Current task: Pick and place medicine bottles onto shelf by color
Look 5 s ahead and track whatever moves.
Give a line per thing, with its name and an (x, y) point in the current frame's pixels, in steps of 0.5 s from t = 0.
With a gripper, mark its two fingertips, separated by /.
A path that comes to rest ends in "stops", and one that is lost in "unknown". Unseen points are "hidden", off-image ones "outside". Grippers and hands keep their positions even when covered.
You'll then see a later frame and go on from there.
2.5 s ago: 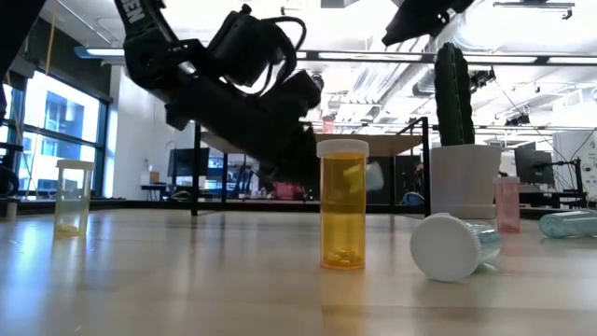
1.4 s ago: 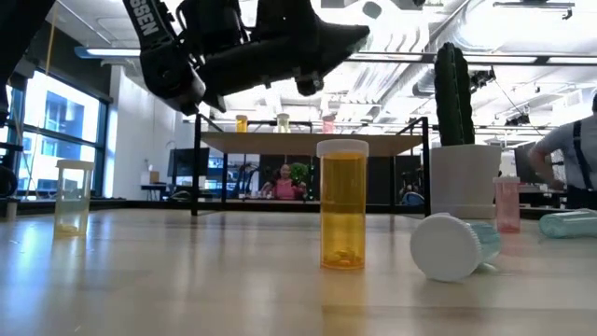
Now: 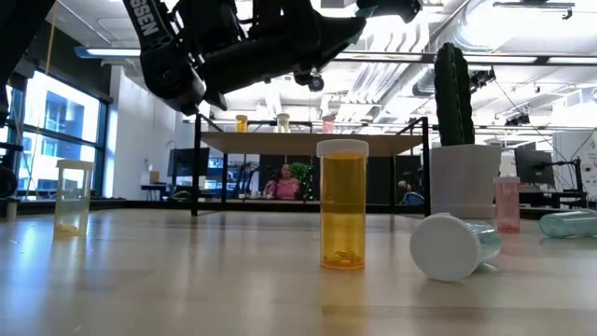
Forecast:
small teal pill bottle: (361, 21) (360, 23) (363, 33) (375, 50) (377, 82) (372, 106) (369, 125) stops
robot's left gripper: (357, 28)/(360, 23) (355, 41)/(362, 31) (340, 64)/(352, 58) (338, 81)/(346, 76) (301, 96)/(302, 92) (289, 101)/(290, 97) (288, 104)/(288, 100) (286, 105)/(286, 102) (281, 112)/(281, 110) (241, 96)/(239, 92) (175, 101)/(167, 95)
robot's right gripper: (358, 7)/(357, 15) (356, 16)/(355, 24) (359, 24)/(361, 28) (377, 44)/(382, 46) (370, 88)/(375, 90) (364, 118)/(368, 119) (366, 127)/(371, 127) (366, 129)/(373, 129) (365, 110)/(372, 111) (367, 93)/(373, 97) (355, 81)/(359, 86)

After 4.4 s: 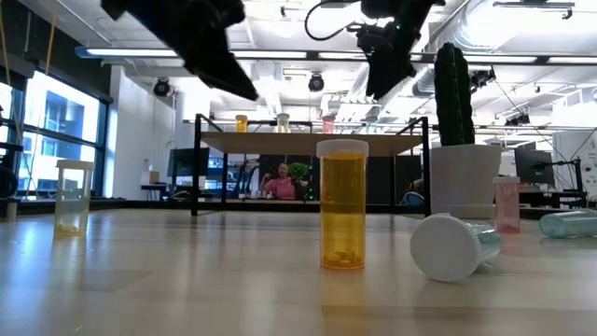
pale yellow pill bottle: (73, 198) (73, 198) (73, 198) (73, 198) (71, 198) (71, 198) (71, 198) (72, 198) (99, 181) (163, 139) (227, 96)
robot's left gripper: (255, 97)/(253, 93) (186, 103)/(179, 97) (126, 103)/(108, 93) (100, 145)/(70, 142) (111, 167)/(90, 170) (98, 190)/(71, 197) (102, 178)/(72, 182) (96, 176)/(77, 178) (106, 176)/(94, 177) (184, 130)/(175, 127) (255, 78)/(254, 78)
robot's right gripper: (367, 95)/(374, 99) (357, 82)/(361, 88) (350, 78)/(355, 84) stops

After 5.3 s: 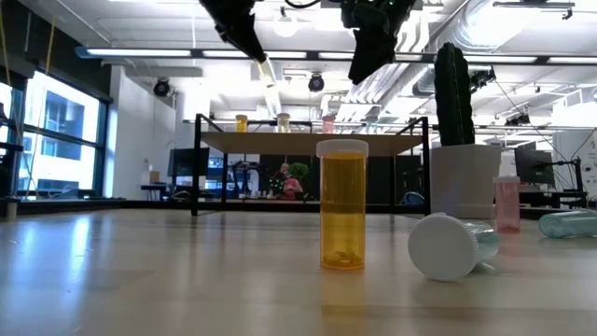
pale yellow pill bottle: (266, 71) (278, 80) (281, 111) (280, 120) stops
robot's left gripper: (259, 59)/(260, 58) (273, 67)/(274, 66) (275, 101)/(276, 100) (276, 103)/(277, 102) (276, 106)/(277, 105) (275, 107)/(276, 106) (275, 107)/(276, 105) (274, 101)/(275, 99) (260, 72)/(261, 70) (248, 66)/(249, 61) (244, 70)/(244, 65)
robot's right gripper: (351, 79)/(354, 84) (350, 78)/(354, 83) (350, 79)/(354, 83) (350, 79)/(354, 84) (350, 79)/(354, 84) (350, 79)/(354, 84) (350, 79)/(354, 84) (352, 80)/(356, 84) (372, 87)/(375, 92) (406, 74)/(406, 80) (462, 92)/(462, 99)

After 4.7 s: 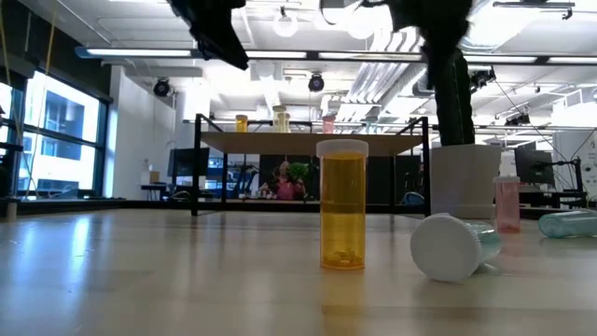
pink pill bottle: (507, 204) (507, 204) (507, 204) (507, 204) (507, 204) (507, 204) (483, 180) (435, 141) (397, 125) (358, 109) (334, 102)
robot's left gripper: (244, 65)/(244, 61) (245, 78)/(245, 73) (243, 94)/(243, 89) (248, 86)/(247, 80) (248, 86)/(247, 80) (248, 86)/(247, 80) (247, 88)/(247, 83) (237, 105)/(239, 103) (224, 119)/(225, 117) (209, 130)/(210, 129) (209, 130)/(210, 129)
robot's right gripper: (432, 85)/(431, 90) (474, 97)/(475, 105) (498, 123)/(503, 131) (498, 154)/(504, 161) (497, 171)/(501, 175) (500, 183)/(504, 185) (494, 176)/(497, 178) (404, 85)/(409, 92) (364, 40)/(369, 46) (340, 65)/(345, 69) (330, 99)/(334, 101)

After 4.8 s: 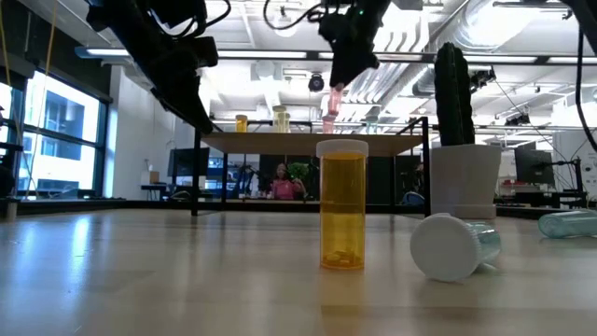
pink pill bottle: (335, 99) (333, 106) (331, 113) (328, 119) stops
robot's left gripper: (209, 130)/(210, 129) (209, 130)/(210, 129) (208, 130)/(210, 129) (206, 132)/(207, 131) (206, 132)/(207, 131) (206, 132)/(207, 131) (205, 132)/(207, 131) (201, 135)/(203, 134) (185, 143)/(187, 141) (164, 147)/(165, 143) (177, 136)/(176, 130)
robot's right gripper: (333, 88)/(337, 91) (328, 109)/(332, 111) (328, 109)/(332, 111) (326, 108)/(331, 111) (329, 110)/(334, 113) (331, 111)/(336, 113) (331, 110)/(336, 112) (334, 96)/(338, 99) (349, 66)/(353, 70) (380, 71)/(382, 74) (443, 103)/(443, 105)

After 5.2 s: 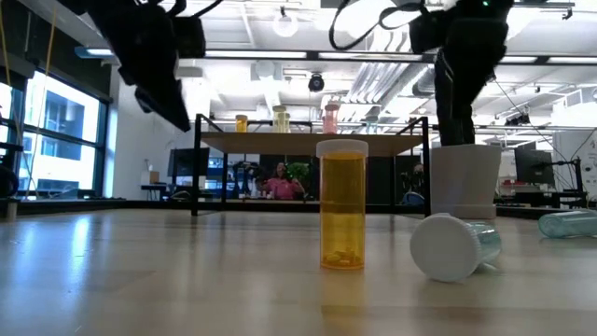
teal pill bottle with white cap: (456, 246) (456, 246) (456, 246) (456, 246) (456, 246) (471, 248) (461, 247) (466, 167) (344, 85) (275, 21) hidden
robot's left gripper: (190, 128)/(189, 122) (209, 114)/(209, 107) (211, 113)/(211, 105) (212, 113)/(211, 105) (214, 111)/(213, 104) (214, 111)/(214, 103) (214, 111)/(214, 103) (215, 111)/(213, 103) (219, 109)/(211, 105) (243, 83)/(233, 83) (251, 64)/(248, 66)
robot's right gripper: (456, 119)/(456, 121) (453, 131)/(437, 138) (441, 105)/(419, 117) (467, 147)/(418, 155) (499, 199)/(429, 205) (520, 261)/(450, 257) (520, 264)/(479, 261) (519, 200)/(471, 203) (358, 86)/(337, 90) (282, 39)/(276, 38) outside

